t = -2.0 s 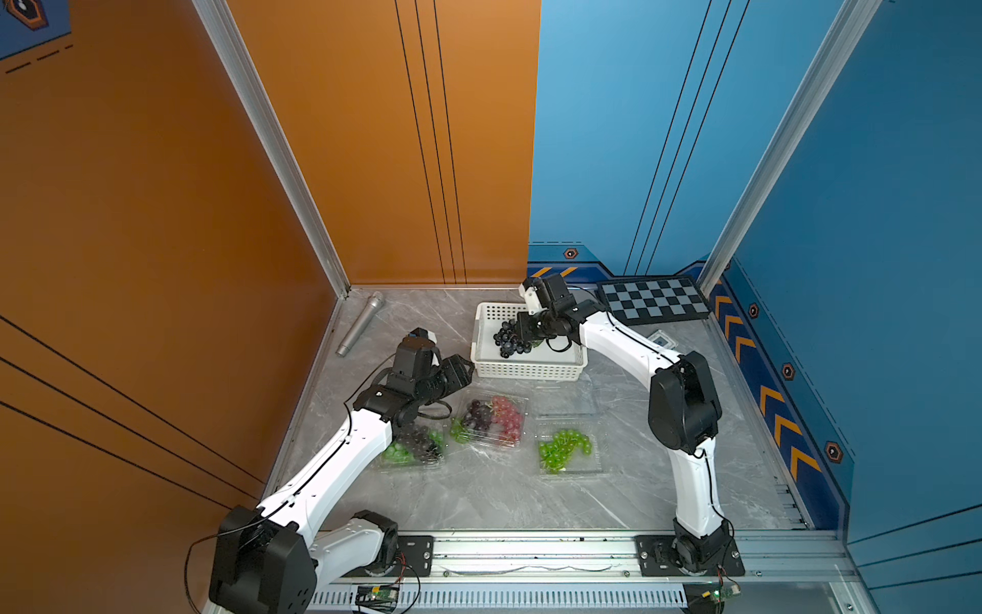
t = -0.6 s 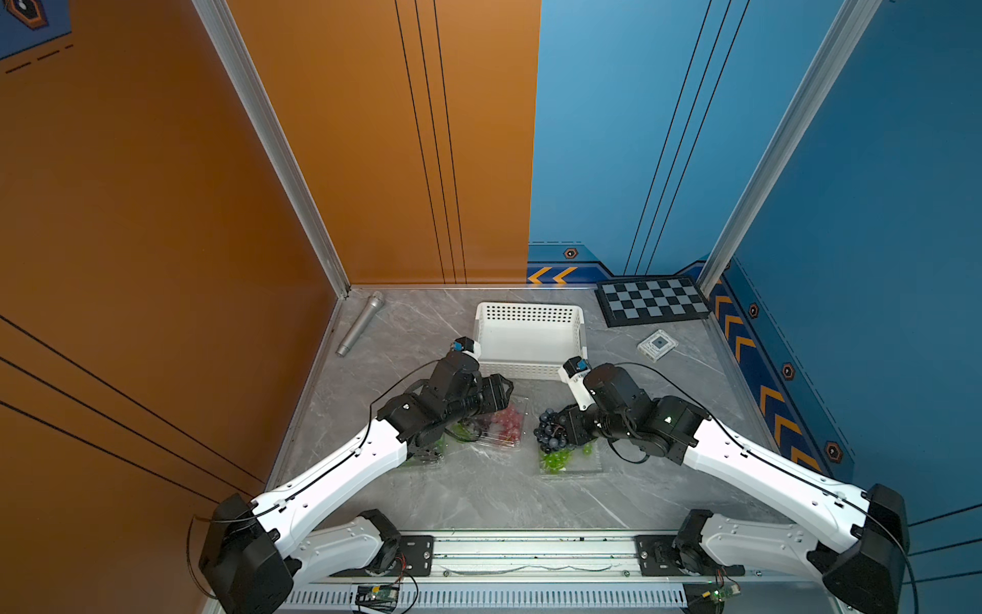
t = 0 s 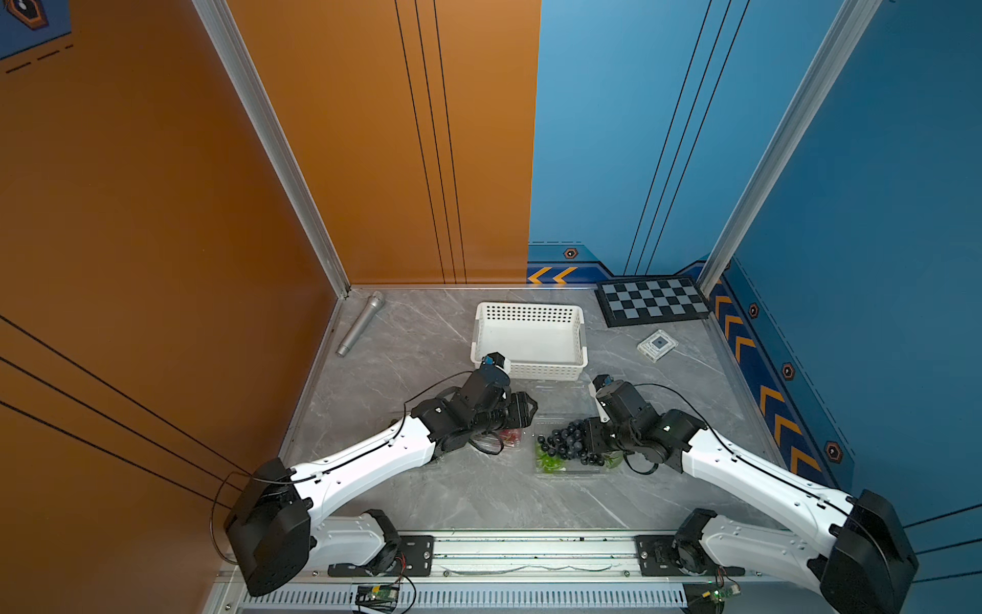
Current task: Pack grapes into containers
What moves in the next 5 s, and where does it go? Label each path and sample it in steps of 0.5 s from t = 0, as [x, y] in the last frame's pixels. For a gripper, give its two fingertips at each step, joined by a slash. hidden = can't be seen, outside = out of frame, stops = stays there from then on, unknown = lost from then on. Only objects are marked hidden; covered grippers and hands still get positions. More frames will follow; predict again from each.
clear clamshell with red and dark grapes: [486, 425] [481, 423] [477, 422] [473, 420] [469, 417] stops
robot's left gripper: [517, 409]/[537, 406] [536, 416]/[553, 414] [527, 423]/[547, 420] [527, 428]/[548, 426] [521, 421]/[542, 418] [509, 411]/[529, 407] [501, 400]/[522, 395] [493, 401]/[513, 394] stops
robot's right gripper: [579, 434]/[595, 432] [578, 428]/[597, 426] [578, 420]/[599, 418] [578, 419]/[599, 418] [578, 419]/[599, 418] [563, 428]/[588, 421] [554, 442]/[578, 429] [560, 438]/[565, 435] [556, 426]/[560, 424] [549, 437]/[556, 432] [558, 421]/[578, 412]

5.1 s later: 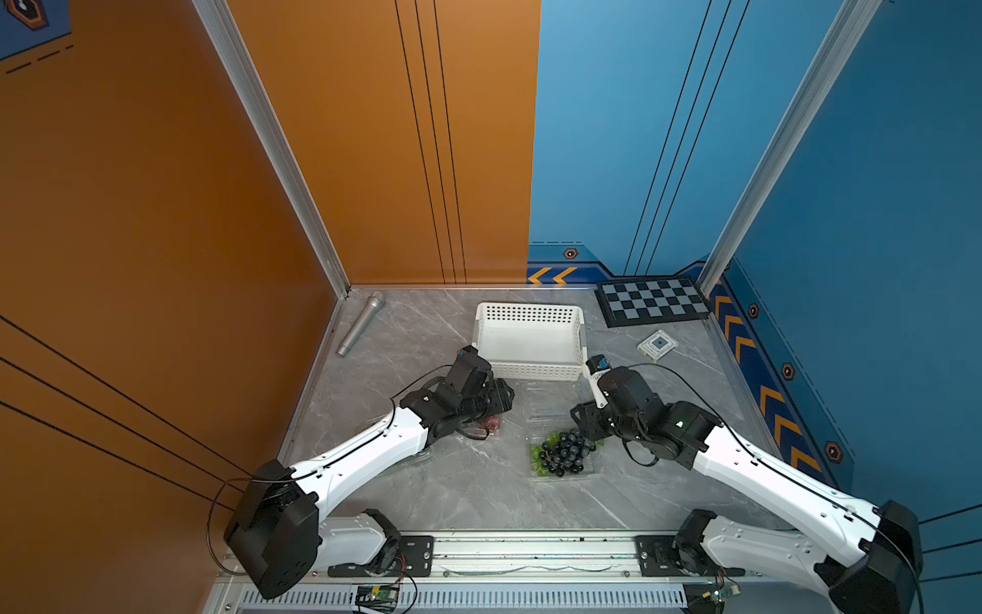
robot's left gripper: [492, 399]/[513, 393] [494, 401]/[514, 395] [494, 401]/[515, 395] [495, 401]/[515, 394] [502, 406]/[522, 400] [513, 413]/[533, 409] [517, 414]/[537, 410] [509, 412]/[528, 407] [520, 415]/[538, 409] [530, 411]/[548, 404] [532, 407]/[550, 400]
robot's right gripper: [571, 413]/[590, 408] [591, 426]/[602, 425] [577, 436]/[588, 434] [574, 439]/[584, 436] [580, 420]/[591, 419] [595, 416]/[615, 418] [593, 410]/[612, 414] [588, 408]/[607, 412] [583, 406]/[601, 412] [573, 401]/[589, 406] [576, 398]/[592, 402]

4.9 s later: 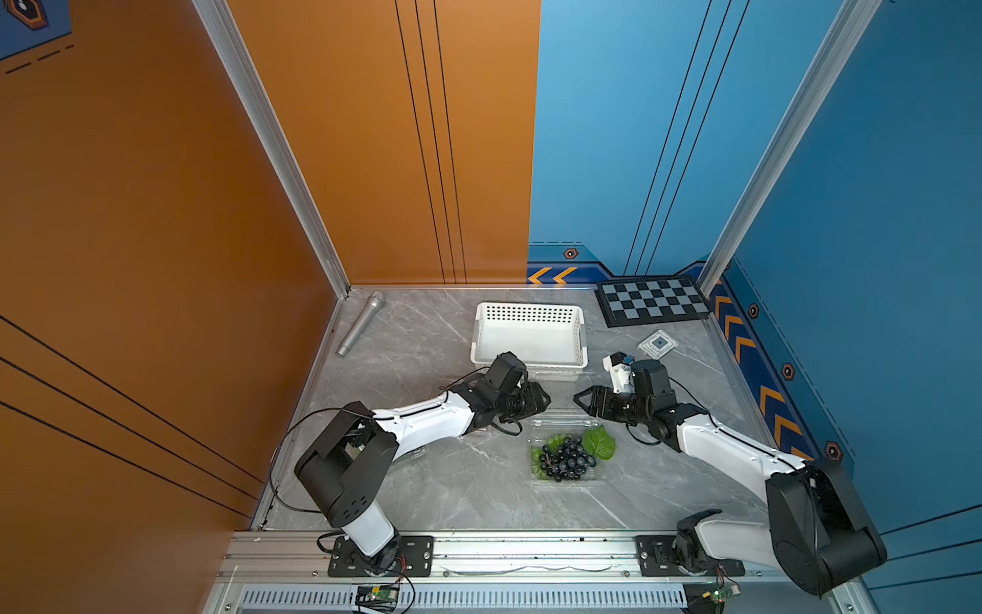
robot's left gripper: [532, 407]/[551, 400] [541, 394]/[559, 387] [548, 380]/[566, 373] [531, 384]/[549, 377] [561, 445]/[561, 445] [575, 465]/[592, 469] [578, 470]/[597, 472] [570, 458]/[587, 459] [571, 442]/[589, 443] [513, 415]/[530, 410] [501, 418]/[518, 412]
robot's right gripper: [574, 398]/[590, 402] [584, 398]/[601, 401] [591, 396]/[611, 400] [590, 393]/[610, 396] [592, 393]/[611, 395] [592, 394]/[611, 397] [592, 394]/[611, 397] [591, 394]/[611, 397] [590, 394]/[610, 396] [582, 397]/[601, 395] [555, 412]/[574, 409]

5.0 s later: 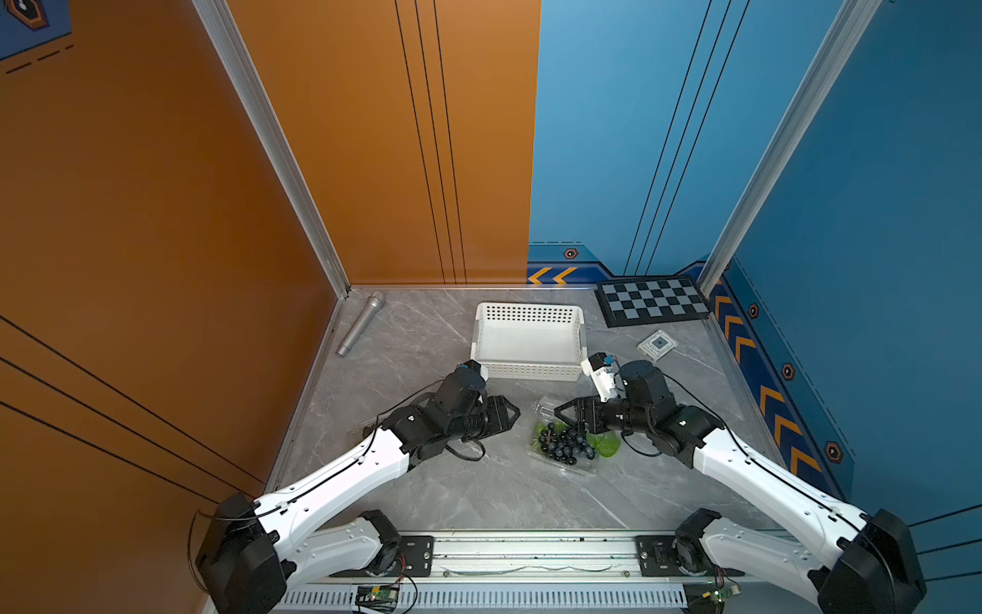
robot's left gripper: [501, 418]/[518, 412] [504, 432]/[521, 426] [516, 444]/[532, 438] [520, 449]/[529, 445] [527, 449]/[532, 446] [525, 451]/[530, 448] [524, 451]/[529, 448] [526, 445]/[530, 443] [530, 444]/[532, 443] stops
robot's right gripper: [555, 412]/[574, 409] [543, 438]/[563, 434] stops

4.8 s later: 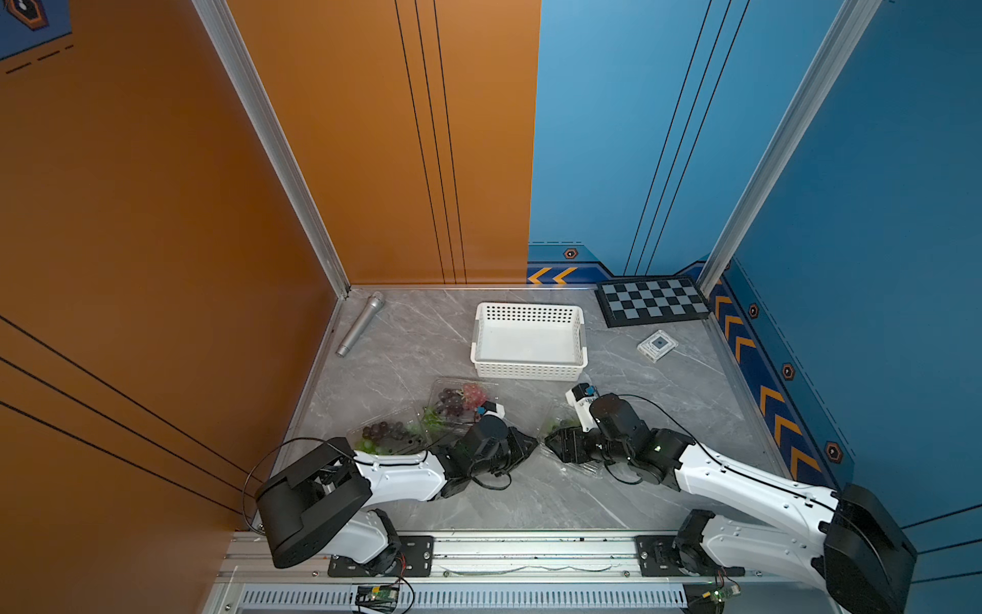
dark grape bunch: [574, 442] [575, 442] [577, 441] [579, 441] [580, 441] [573, 439] [554, 435] [544, 432] stops
clear clamshell with green grapes: [574, 444] [575, 444] [577, 443] [579, 442] [580, 442] [573, 440] [555, 435] [545, 432] stops
robot's left gripper: [534, 446]/[537, 443] [537, 447]/[539, 445] [539, 447]/[540, 445] [530, 434]/[539, 428] [518, 420]/[531, 414] [513, 420]/[527, 414] [509, 424]/[523, 419] [534, 414]/[552, 412] [543, 422]/[560, 421] [551, 428]/[567, 427] [553, 430]/[569, 428]
robot's right gripper: [546, 442]/[566, 438] [546, 442]/[566, 438] [547, 443]/[567, 439] [573, 428]/[596, 426] [608, 438]/[635, 444] [594, 437]/[619, 444] [558, 422]/[581, 424] [576, 418]/[595, 421] [584, 444]/[592, 447] [577, 448]/[584, 450] [576, 448]/[582, 450]

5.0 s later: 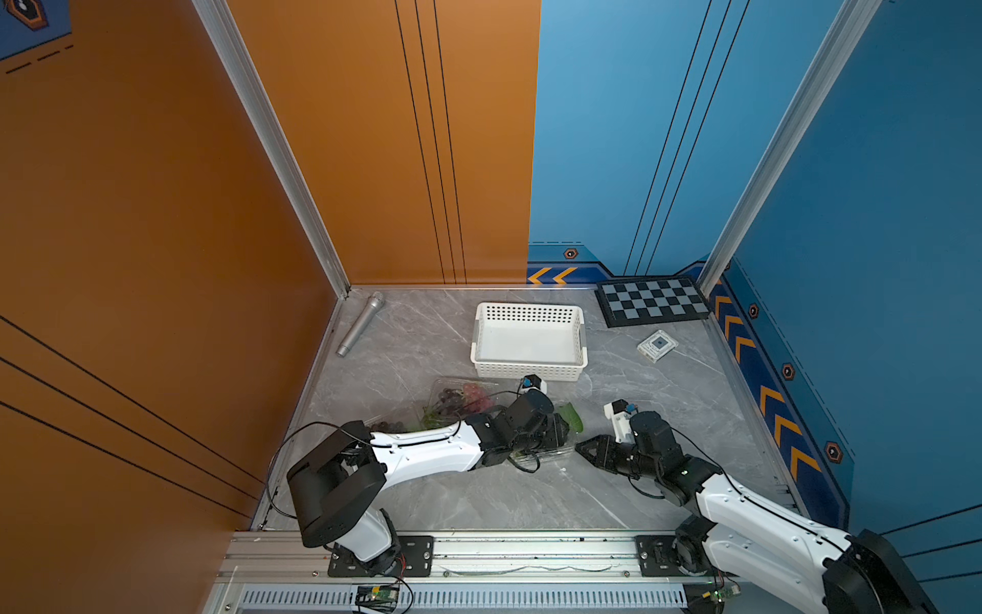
robot's left gripper: [553, 430]/[569, 428] [554, 430]/[570, 429] [558, 432]/[573, 431] [558, 432]/[573, 431] [559, 432]/[574, 431] [559, 432]/[574, 431] [560, 431]/[576, 430] [519, 366]/[552, 367] [372, 371]/[412, 359] [364, 378]/[402, 369] [375, 370]/[412, 364]
robot's right gripper: [576, 448]/[582, 450] [576, 447]/[580, 449] [579, 447]/[582, 449] [577, 444]/[581, 446] [572, 442]/[576, 443] [570, 443]/[572, 444] [567, 443]/[575, 446] [593, 401]/[622, 410] [655, 367]/[693, 384] [660, 369]/[698, 383] [647, 363]/[685, 371]

